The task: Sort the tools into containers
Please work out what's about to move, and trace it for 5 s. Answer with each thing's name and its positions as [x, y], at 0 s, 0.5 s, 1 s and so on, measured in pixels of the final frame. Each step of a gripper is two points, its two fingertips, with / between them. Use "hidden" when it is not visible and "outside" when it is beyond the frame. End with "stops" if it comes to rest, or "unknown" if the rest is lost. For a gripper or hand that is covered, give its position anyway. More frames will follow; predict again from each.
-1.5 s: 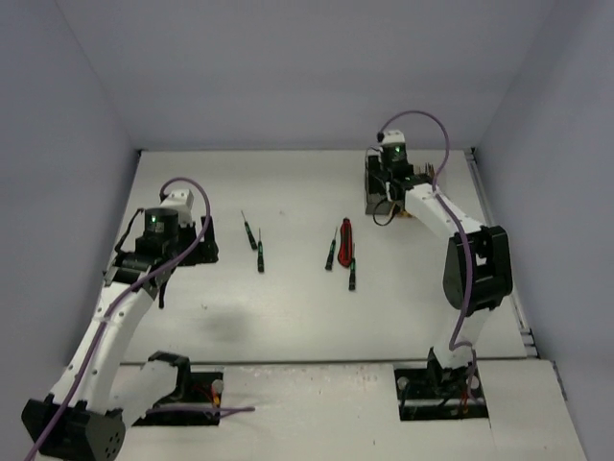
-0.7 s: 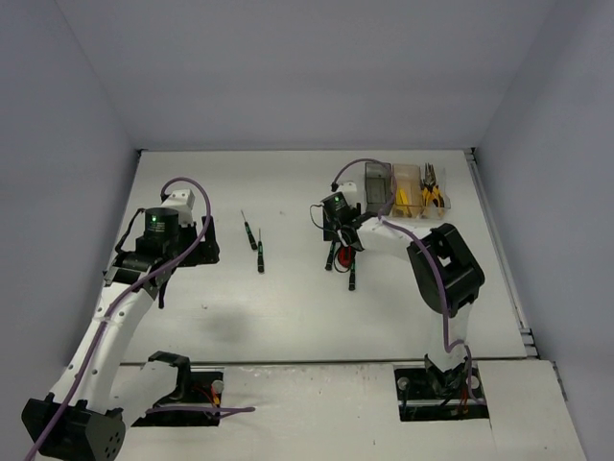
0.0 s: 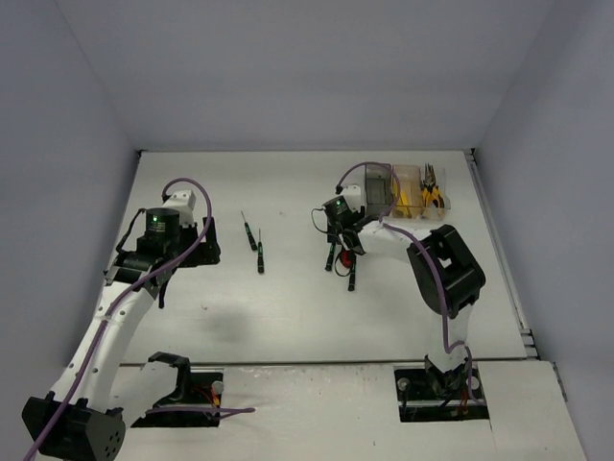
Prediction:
red utility knife: [346, 244] [349, 243] [352, 243] [405, 171] [404, 182] [402, 185] stops
robot's right gripper: [338, 234]/[353, 234] [342, 236]/[355, 236] [350, 235]/[355, 235] [409, 162]/[415, 163] [402, 177]/[408, 177] [401, 170]/[418, 170] [396, 173]/[417, 175] [395, 179]/[407, 180] [398, 180]/[409, 181] [384, 209]/[401, 213] [356, 265]/[371, 269]

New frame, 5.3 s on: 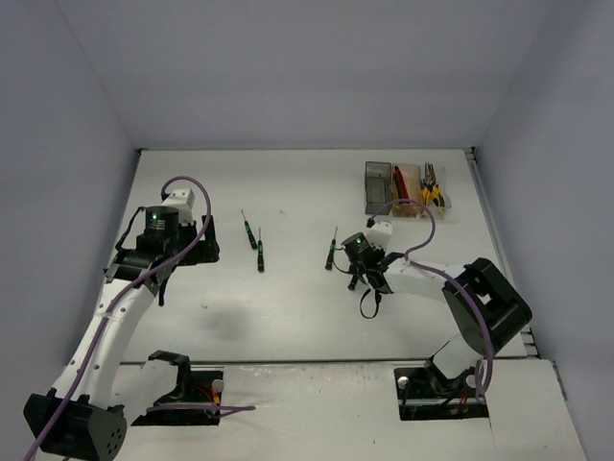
green and black screwdriver: [359, 271] [354, 236] hidden [373, 187] [373, 192] stops
green and black screwdriver: [331, 252] [331, 252] [331, 252] [331, 252] [331, 252] [331, 252] [331, 252] [337, 245] [372, 186] [377, 188] [379, 192]
robot's right gripper: [357, 268]/[364, 269] [353, 237]/[357, 237] [379, 170]/[384, 170] [371, 182]/[383, 180] [349, 186]/[365, 186] [332, 248]/[346, 250] [327, 253]/[337, 254] [333, 247]/[337, 247] [381, 166]/[385, 165] [374, 186]/[384, 185] [355, 185]/[372, 183]

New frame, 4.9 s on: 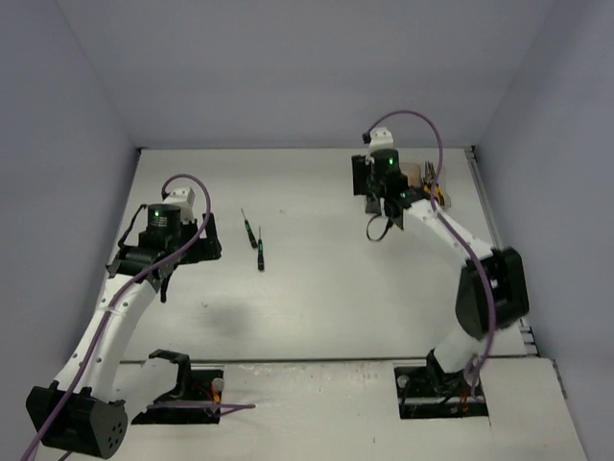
green and black screwdriver: [260, 254] [260, 254] [260, 254] [271, 251] [315, 243] [335, 238] [340, 242] [350, 221] [370, 187] [376, 186] [375, 192]
green and black screwdriver: [248, 232] hidden hidden hidden [235, 233] [232, 233] [232, 233] [232, 233] hidden [232, 233] [232, 233]
robot's left gripper: [187, 253]/[220, 249] [235, 269]/[262, 267] [249, 261]/[266, 260] [266, 263]/[271, 263] [313, 256]/[318, 256] [330, 255]/[335, 256] [335, 260]/[340, 261] [320, 250]/[343, 257] [228, 243]/[257, 243] [202, 254]/[233, 255] [205, 256]/[235, 258]
robot's right gripper: [359, 182]/[376, 180] [365, 225]/[383, 224] [369, 243]/[386, 243] [367, 246]/[384, 246] [353, 249]/[370, 249] [339, 241]/[354, 241] [338, 241]/[343, 241] [341, 226]/[345, 226] [369, 174]/[373, 174] [378, 175]/[382, 175] [375, 182]/[388, 183]

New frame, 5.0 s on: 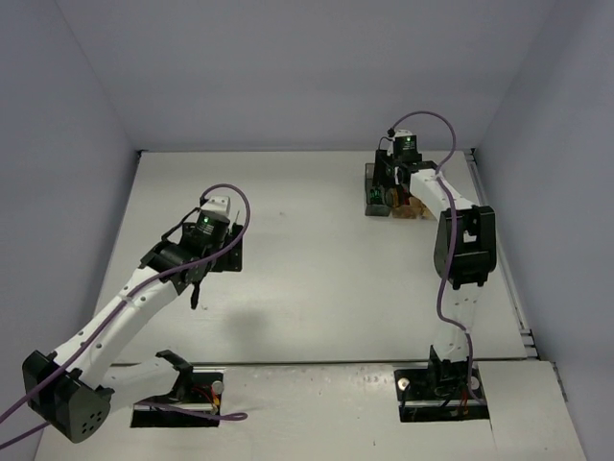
green and black screwdriver: [232, 233] [232, 233] [232, 233] [235, 232] [281, 229] [308, 230] [318, 230] [321, 226] [327, 220] [372, 168] [376, 188]
robot's left gripper: [205, 256]/[235, 258] [216, 242]/[240, 244] [218, 243]/[234, 243] [231, 243]/[236, 243] [275, 240]/[280, 240] [302, 246]/[307, 247] [310, 247]/[315, 249] [315, 245]/[320, 246] [307, 241]/[326, 245] [230, 231]/[258, 232] [191, 250]/[222, 253]
robot's right gripper: [375, 182]/[388, 183] [380, 185]/[396, 186] [371, 231]/[386, 232] [368, 232]/[383, 232] [344, 229]/[361, 228] [320, 232]/[336, 229] [313, 233]/[327, 230] [312, 231]/[321, 230] [318, 226]/[322, 226] [367, 167]/[371, 167] [376, 187]/[380, 187]

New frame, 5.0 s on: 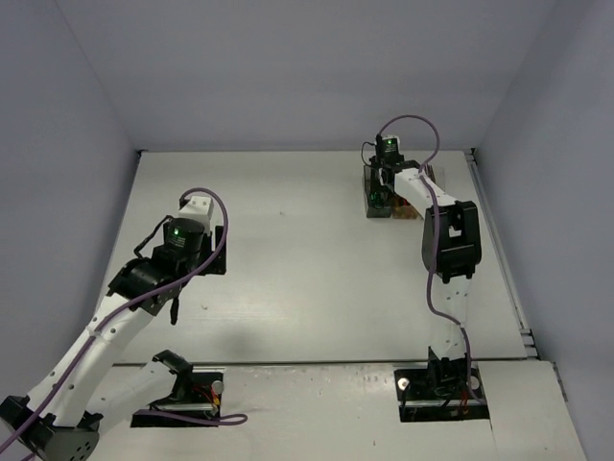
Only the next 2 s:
robot's left gripper: [190, 252]/[220, 254] [185, 254]/[215, 254] [174, 249]/[205, 248] [163, 254]/[195, 253] [162, 256]/[193, 253]
robot's right gripper: [375, 189]/[379, 189] [374, 185]/[392, 186] [440, 181]/[479, 191] [459, 234]/[501, 247] [458, 238]/[499, 253]

